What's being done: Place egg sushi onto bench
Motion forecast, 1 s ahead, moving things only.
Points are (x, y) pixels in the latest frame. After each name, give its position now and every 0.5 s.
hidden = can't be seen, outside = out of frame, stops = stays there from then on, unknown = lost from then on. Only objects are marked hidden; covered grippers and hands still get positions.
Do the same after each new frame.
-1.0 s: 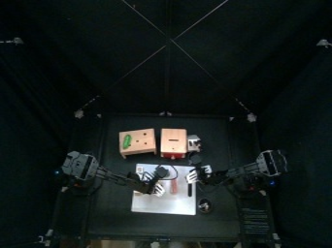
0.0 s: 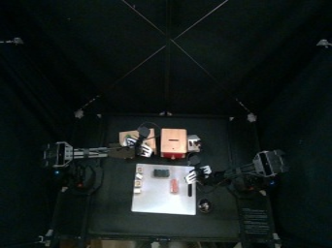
robot's left gripper: (142, 146) (137, 142) (136, 142)

